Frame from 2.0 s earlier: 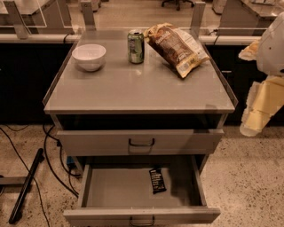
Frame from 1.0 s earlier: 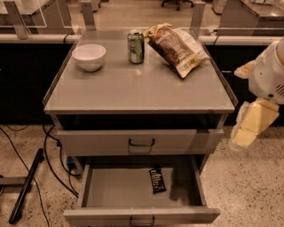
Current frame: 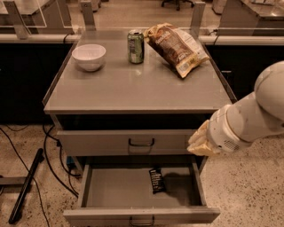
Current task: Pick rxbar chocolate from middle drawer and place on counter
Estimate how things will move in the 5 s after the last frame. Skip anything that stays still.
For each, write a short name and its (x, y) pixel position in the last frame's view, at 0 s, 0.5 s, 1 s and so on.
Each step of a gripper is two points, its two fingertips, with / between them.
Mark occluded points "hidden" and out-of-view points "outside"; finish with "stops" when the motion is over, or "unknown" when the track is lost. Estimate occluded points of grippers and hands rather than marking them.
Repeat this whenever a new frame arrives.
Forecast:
robot gripper: (189, 142)/(189, 149) (182, 151)/(181, 157) (175, 160)/(174, 165) (172, 171)/(171, 176) (169, 182)/(168, 187) (166, 188)/(166, 193) (165, 187)/(165, 191) (165, 186)/(165, 190) (161, 185)/(161, 189) (155, 185)/(155, 189) (149, 184)/(150, 188)

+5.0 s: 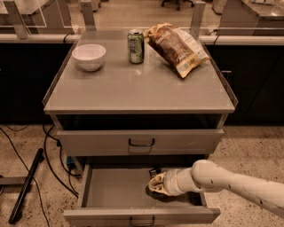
robot gripper: (149, 184)/(150, 188) (149, 184)/(149, 187) (147, 182)/(147, 186) (145, 182)/(146, 186) (143, 184)/(143, 189) (145, 171)/(146, 202) (147, 164)/(150, 207) (150, 162)/(150, 206) (153, 162)/(151, 203) (155, 163)/(151, 199) (158, 164)/(152, 196)

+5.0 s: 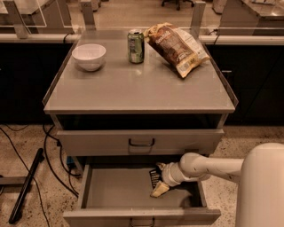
black rxbar chocolate bar: (158, 181) (158, 181) (158, 181) (157, 181) (157, 180) (159, 184) (161, 191) (162, 189) (163, 187) (169, 185) (177, 183)
robot gripper: (158, 164)/(152, 196) (159, 165)/(154, 195) (160, 166)/(155, 195) (160, 168)/(156, 193) (159, 172)/(156, 189) (161, 176)/(159, 192) (162, 184)/(162, 200) (164, 183)/(163, 199) (166, 181)/(165, 196) (172, 180)/(170, 196) (180, 179)/(179, 195)

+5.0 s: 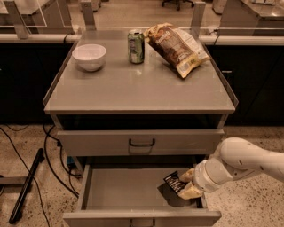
black rxbar chocolate bar: (177, 183) (179, 167) (177, 157) (178, 149) (182, 134) (179, 110) (165, 91) (154, 86) (147, 86) (146, 90) (146, 90)
robot gripper: (180, 179)/(179, 195) (181, 161)/(181, 180) (180, 151)/(180, 170) (181, 142)/(180, 162) (186, 127)/(185, 146) (185, 103)/(183, 124) (171, 84)/(169, 105) (160, 80)/(156, 99) (153, 80)/(149, 97) (151, 84)/(147, 100) (151, 85)/(147, 100)

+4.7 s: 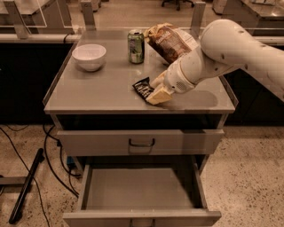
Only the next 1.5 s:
robot gripper: (151, 85)/(147, 100) (151, 85)/(147, 100) (154, 80)/(147, 105) (159, 72)/(148, 113)

